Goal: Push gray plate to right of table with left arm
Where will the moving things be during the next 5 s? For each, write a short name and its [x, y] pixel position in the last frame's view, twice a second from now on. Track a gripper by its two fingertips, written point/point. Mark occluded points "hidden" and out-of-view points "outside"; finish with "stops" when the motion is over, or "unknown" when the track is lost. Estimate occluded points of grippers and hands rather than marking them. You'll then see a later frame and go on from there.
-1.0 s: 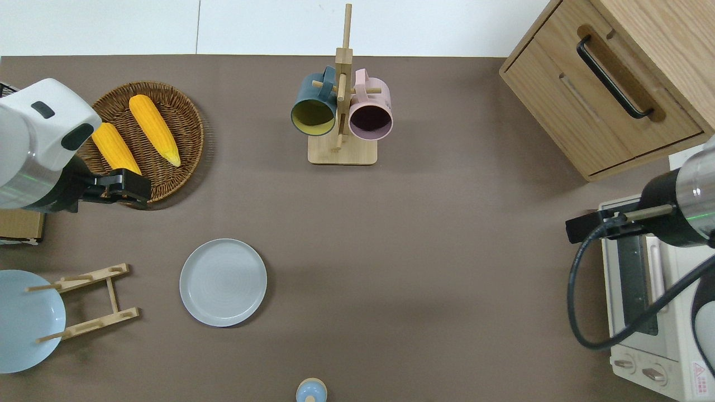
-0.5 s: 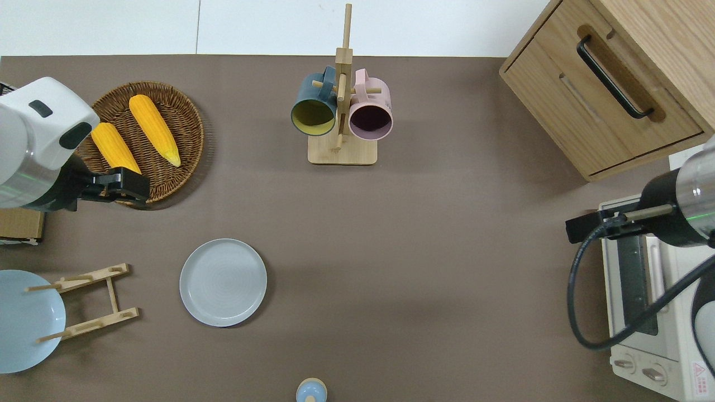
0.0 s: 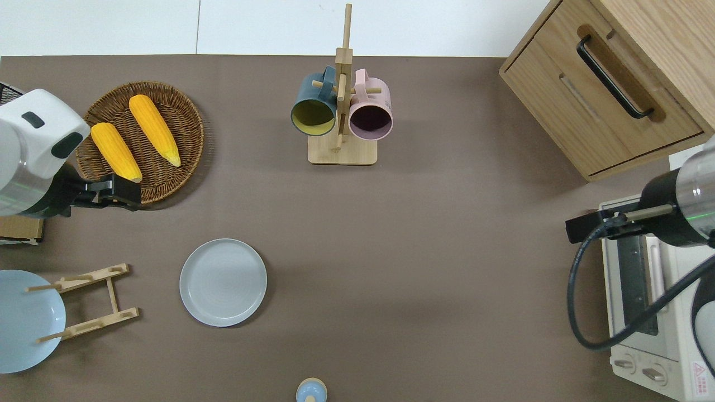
gray plate: [223, 283] [223, 283] [223, 283] [223, 283] [223, 283] [221, 282] [221, 280] [244, 278] [293, 274] [346, 267] [387, 265]
robot's left gripper: [134, 205]/[72, 211] [152, 268]/[101, 274] [176, 287]/[132, 292] [189, 286]/[148, 292] [194, 284]/[161, 290] [184, 285]/[180, 285] [183, 285]/[181, 285] [206, 286]/[204, 287] [260, 292]/[258, 293] [319, 290]/[318, 291] [361, 292]/[360, 293]

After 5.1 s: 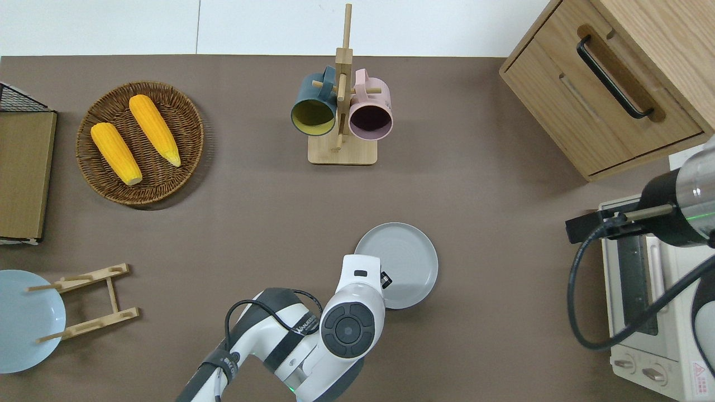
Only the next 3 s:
robot's left gripper: [366, 291]/[365, 292] [367, 285]/[356, 294] [374, 271]/[342, 295] [336, 256]/[296, 274] [237, 246]/[184, 254] [151, 237]/[90, 243] [128, 231]/[66, 237]

